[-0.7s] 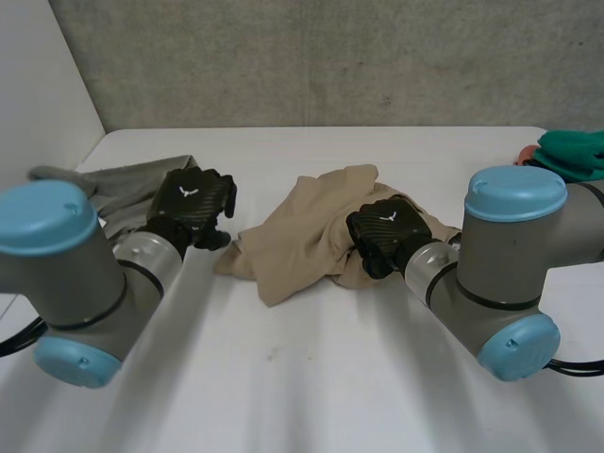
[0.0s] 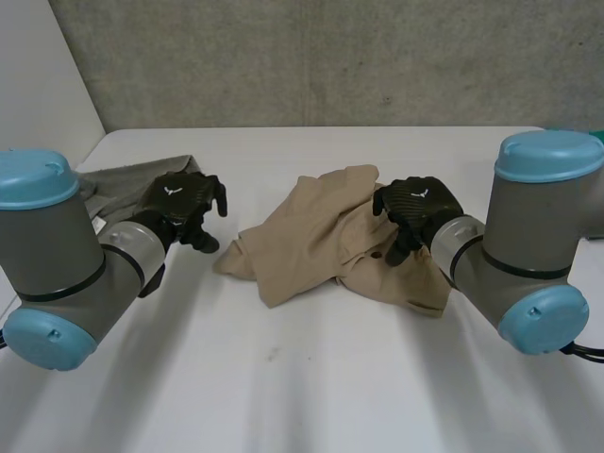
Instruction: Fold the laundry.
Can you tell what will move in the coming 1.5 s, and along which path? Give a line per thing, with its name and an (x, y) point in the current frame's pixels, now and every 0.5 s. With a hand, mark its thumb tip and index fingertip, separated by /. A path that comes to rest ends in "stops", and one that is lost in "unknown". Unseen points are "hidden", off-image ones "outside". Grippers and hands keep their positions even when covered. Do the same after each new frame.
tan shorts: (334, 241) (337, 241) (341, 226) (344, 215)
left black-gloved robot hand: (213, 247)/(224, 213) (241, 260)/(265, 186) (248, 213)/(263, 168) (254, 175)/(261, 154)
right black-gloved robot hand: (392, 260)/(377, 212) (420, 232)/(405, 187) (429, 201)/(416, 169) (437, 176)/(426, 155)

